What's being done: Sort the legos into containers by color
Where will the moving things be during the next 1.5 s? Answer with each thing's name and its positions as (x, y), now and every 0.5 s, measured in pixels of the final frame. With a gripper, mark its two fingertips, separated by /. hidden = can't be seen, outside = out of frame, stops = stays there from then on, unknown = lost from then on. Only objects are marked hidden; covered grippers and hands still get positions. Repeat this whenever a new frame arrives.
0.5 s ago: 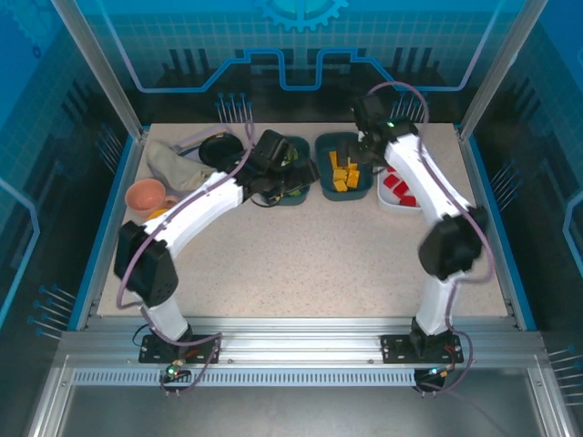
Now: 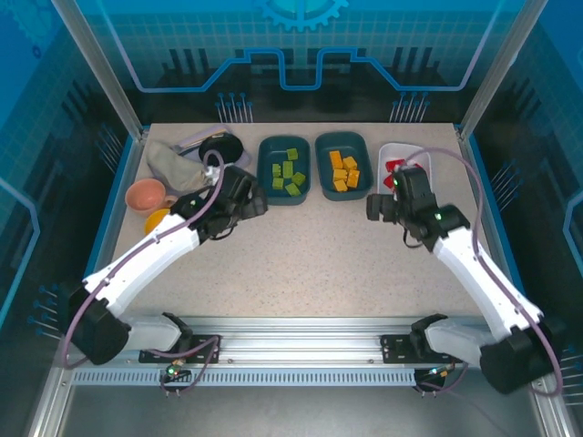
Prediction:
robot's left gripper: (222, 207)/(256, 198) (187, 218)/(220, 215) (187, 207)/(217, 204) (184, 207)/(214, 203)
robot's right gripper: (376, 202)/(412, 203) (384, 212)/(418, 211) (384, 201)/(415, 200) (381, 205)/(412, 203)

